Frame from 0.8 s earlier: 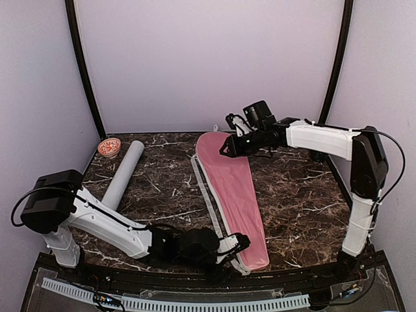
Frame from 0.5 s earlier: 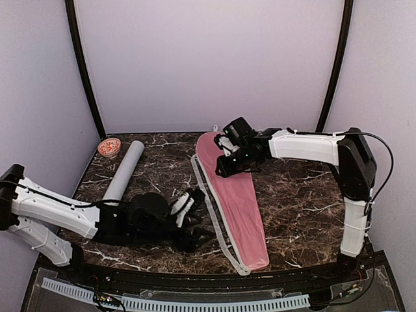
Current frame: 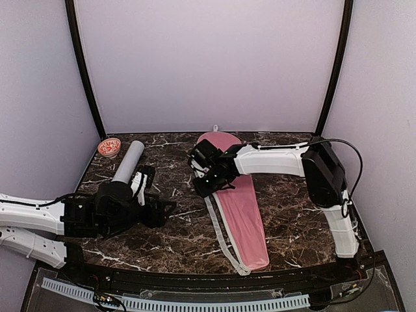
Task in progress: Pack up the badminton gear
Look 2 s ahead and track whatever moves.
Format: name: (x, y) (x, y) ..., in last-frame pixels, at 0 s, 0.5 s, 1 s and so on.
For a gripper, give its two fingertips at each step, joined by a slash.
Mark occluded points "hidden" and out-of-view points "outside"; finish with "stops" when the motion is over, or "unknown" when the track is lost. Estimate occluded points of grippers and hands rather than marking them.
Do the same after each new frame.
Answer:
pink racket bag: (232, 195) (232, 195) (218, 195) (203, 193) (203, 195)
left gripper: (172, 211)/(176, 204) (167, 210)/(171, 203) (151, 201)/(155, 193) (146, 198)/(149, 190) (151, 201)/(155, 192)
right gripper: (197, 192)/(202, 196) (196, 194)/(202, 199) (180, 168)/(185, 174) (211, 162)/(215, 168) (242, 178)/(245, 184)

